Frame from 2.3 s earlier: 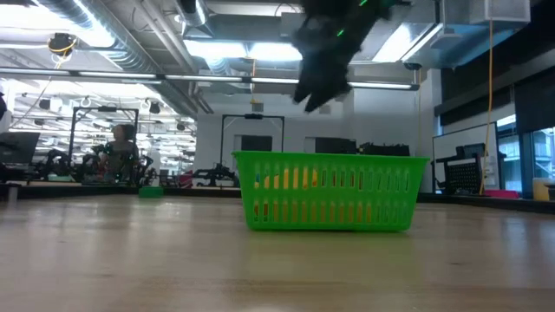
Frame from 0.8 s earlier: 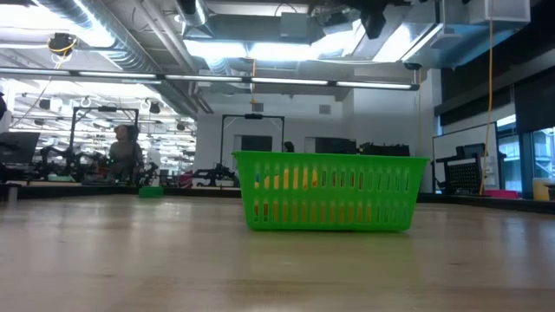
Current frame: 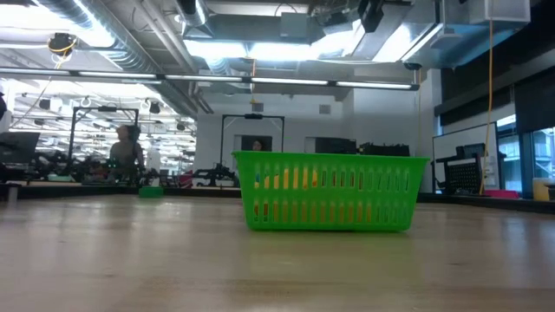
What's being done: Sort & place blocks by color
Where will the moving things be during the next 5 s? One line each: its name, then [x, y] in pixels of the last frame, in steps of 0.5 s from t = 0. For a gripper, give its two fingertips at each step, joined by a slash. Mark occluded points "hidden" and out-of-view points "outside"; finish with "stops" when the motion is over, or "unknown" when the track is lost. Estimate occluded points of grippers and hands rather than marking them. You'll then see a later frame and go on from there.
green block: [151, 192] [151, 192] [151, 192] [151, 192] [151, 192] [151, 192] [151, 192] [152, 192] [162, 172] [200, 89] hidden
robot's left gripper: outside outside outside [199, 89]/[215, 83] [144, 161]/[164, 162] [140, 183]/[162, 182] [137, 192]/[159, 192] [141, 195]/[161, 195] [155, 188]/[167, 186] [213, 61]/[218, 52] outside

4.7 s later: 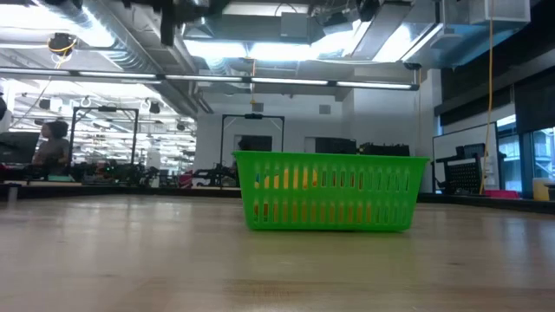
robot's left gripper: [221, 8]/outside outside outside [273, 71]/[279, 64] [278, 144]/[284, 142] [273, 171]/[280, 171] [273, 181]/[279, 182] [273, 182]/[280, 182] [274, 182]/[281, 181] [276, 107]/[282, 103] outside

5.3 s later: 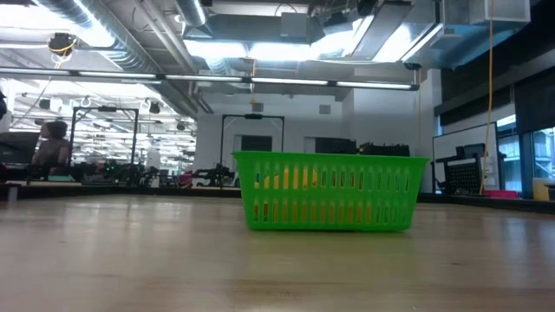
robot's left gripper: outside outside outside outside outside outside [172, 17]/outside outside outside outside outside

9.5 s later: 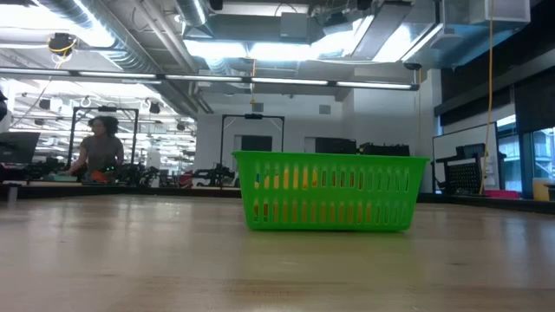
robot's left gripper: outside [281, 74]/[286, 65] [294, 153]/[300, 150] [286, 168]/[291, 167] [278, 175]/[283, 175] [278, 175]/[285, 175] [279, 159]/[288, 157] [289, 23]/[295, 6] outside outside outside

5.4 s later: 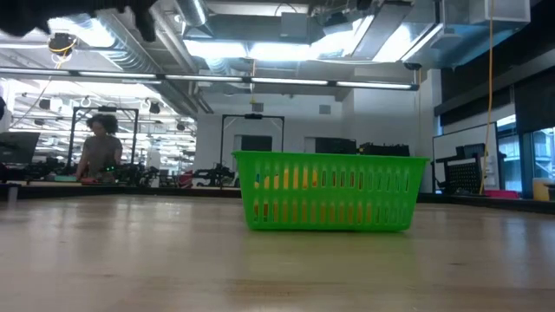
robot's left gripper: outside outside [145, 49]/[145, 49] [142, 59]/[142, 59] stops
robot's right gripper: outside outside outside outside outside outside outside [456, 9]/[456, 9] [432, 74]/[432, 74] [436, 79]/[434, 81] [436, 79]/[434, 81]

